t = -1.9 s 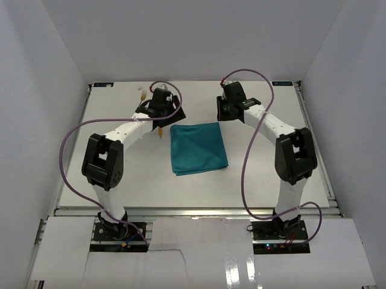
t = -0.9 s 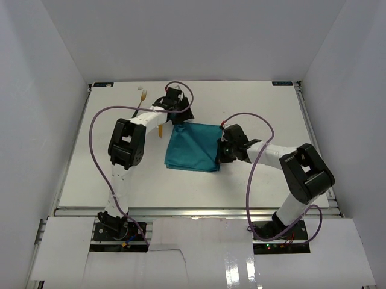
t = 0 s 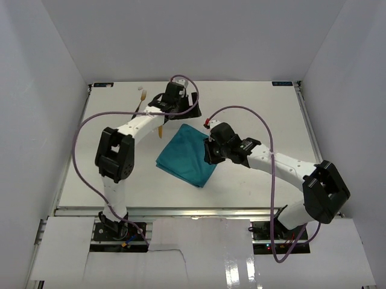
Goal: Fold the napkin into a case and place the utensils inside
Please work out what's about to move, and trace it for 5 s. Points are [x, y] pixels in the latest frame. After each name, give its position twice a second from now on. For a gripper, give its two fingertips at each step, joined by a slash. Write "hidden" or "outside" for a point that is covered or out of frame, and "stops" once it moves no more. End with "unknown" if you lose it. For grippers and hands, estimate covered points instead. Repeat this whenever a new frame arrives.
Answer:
teal cloth napkin: [191, 155] [191, 155] [191, 155] [195, 149] [195, 149] [195, 149] [196, 148] [196, 148] [195, 147] [195, 148] [191, 153]
left gripper: [200, 115]/[182, 118] [184, 140]/[167, 147] [182, 156]/[164, 164] [185, 149]/[167, 158] [171, 149]/[152, 162] [168, 155]/[159, 163] [165, 158]/[163, 161] [165, 157]/[163, 160] [164, 153]/[162, 156] [163, 152]/[161, 155] [160, 149]/[158, 152]
right gripper: [207, 163]/[206, 142] [222, 156]/[222, 142] [220, 151]/[220, 143] [223, 143]/[223, 136] [214, 163]/[204, 147] [215, 175]/[202, 159] [213, 182]/[197, 170] [214, 185]/[195, 174] [209, 182]/[190, 175] [203, 180]/[194, 176] [200, 180]/[196, 177]

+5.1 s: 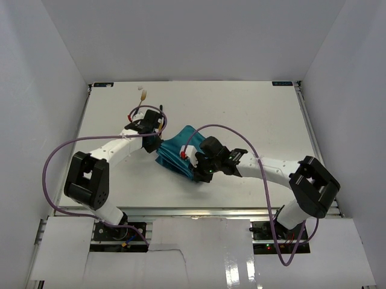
left gripper: [159, 148]/[157, 151] [161, 151]/[156, 155] [164, 156]/[151, 165] [162, 159]/[158, 162] [162, 157]/[159, 160] [165, 152]/[156, 158] [169, 146]/[153, 156] [172, 142]/[150, 156] [185, 152]/[162, 170] [192, 156]/[172, 177] [191, 160]/[173, 179]

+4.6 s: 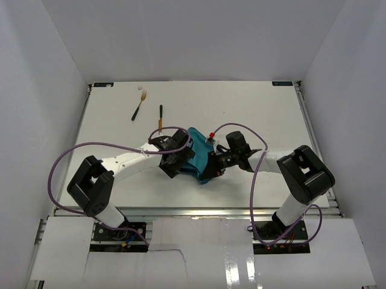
teal cloth napkin: [197, 155] [197, 155] [197, 154] [198, 154] [198, 152] [199, 150] [199, 147] [200, 146] [200, 146] [199, 145] [199, 142]
left gripper: [193, 156]/[173, 178] [191, 161]/[173, 180] [181, 161]/[173, 169] [178, 155]/[174, 158] [183, 147]/[179, 150] [188, 141]/[184, 144] [189, 140]/[184, 142] [189, 138]/[185, 141] [189, 138]/[185, 141] [189, 137]/[185, 140] [192, 134]/[187, 136]
right gripper: [201, 179]/[202, 175] [201, 179]/[202, 176] [202, 179]/[202, 176] [203, 177]/[204, 174] [206, 172]/[207, 169] [208, 167]/[210, 162] [209, 162]/[213, 149] [209, 160]/[215, 139] [207, 163]/[208, 147] [206, 162]/[207, 155] [207, 159]/[208, 155]

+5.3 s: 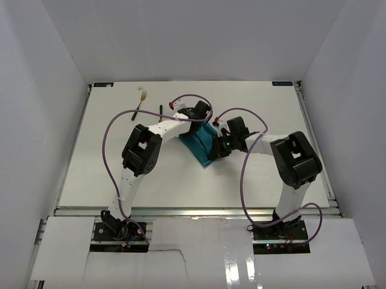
teal cloth napkin: [201, 140] [201, 139] [201, 138] [201, 137] [201, 135] [200, 134] [200, 134] [199, 133] [197, 133] [193, 131] [193, 131]
left gripper: [195, 131]/[191, 133] [199, 126]/[191, 131] [202, 122]/[189, 129] [199, 127]/[184, 134] [194, 129]/[187, 133] [198, 125]/[188, 130] [200, 125]/[185, 131] [201, 137]/[188, 142] [205, 148]/[197, 151] stops
right gripper: [208, 158]/[209, 154] [209, 153]/[212, 142] [210, 147]/[216, 128] [210, 154]/[212, 147] [209, 154]/[210, 149] [208, 151]/[211, 140] [211, 145]/[218, 125] [220, 138]/[226, 123] [220, 138]/[223, 130] [215, 138]/[217, 134] [212, 139]/[214, 135]

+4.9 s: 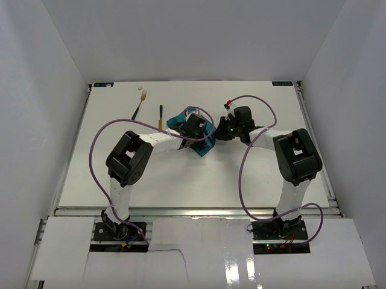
teal cloth napkin: [193, 131] [195, 133] [196, 134] [196, 134] [194, 134] [191, 134] [190, 137] [191, 138] [194, 140] stops
left gripper: [204, 145]/[197, 149] [199, 147]/[192, 150] [193, 146]/[186, 149] [193, 149]/[186, 152] [195, 149]/[188, 152] [186, 145]/[179, 148] [179, 135]/[175, 138] [183, 131]/[179, 134] stops
right gripper: [213, 137]/[215, 134] [210, 148]/[209, 142] [209, 150]/[207, 145] [206, 151]/[204, 146] [201, 150]/[199, 145] [194, 153]/[192, 148] [195, 156]/[192, 150] [193, 159]/[189, 156] [198, 164]/[185, 154] [205, 161]/[202, 142] [208, 150]/[212, 133]

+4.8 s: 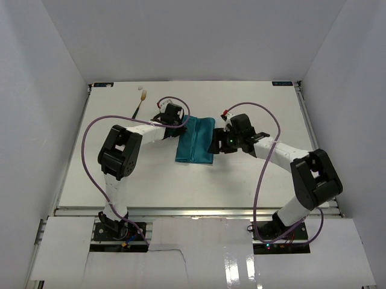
teal cloth napkin: [195, 140] [195, 140] [197, 138] [202, 136] [202, 136] [202, 136] [201, 137] [200, 140] stops
left gripper: [185, 131]/[180, 134] [184, 132]/[180, 135] [183, 134]/[179, 137] [182, 136]/[178, 139] [187, 137]/[181, 141] [192, 137]/[185, 141] [192, 138]/[184, 142] [187, 139]/[180, 144] stops
right gripper: [209, 152]/[214, 131] [208, 147]/[211, 137] [209, 138]/[209, 134] [211, 131]/[209, 128] [212, 132]/[209, 129] [207, 133]/[203, 130] [201, 139]/[197, 136] [200, 143]/[196, 141] [200, 145]/[197, 143] [199, 144]/[196, 141] [198, 141]/[194, 139]

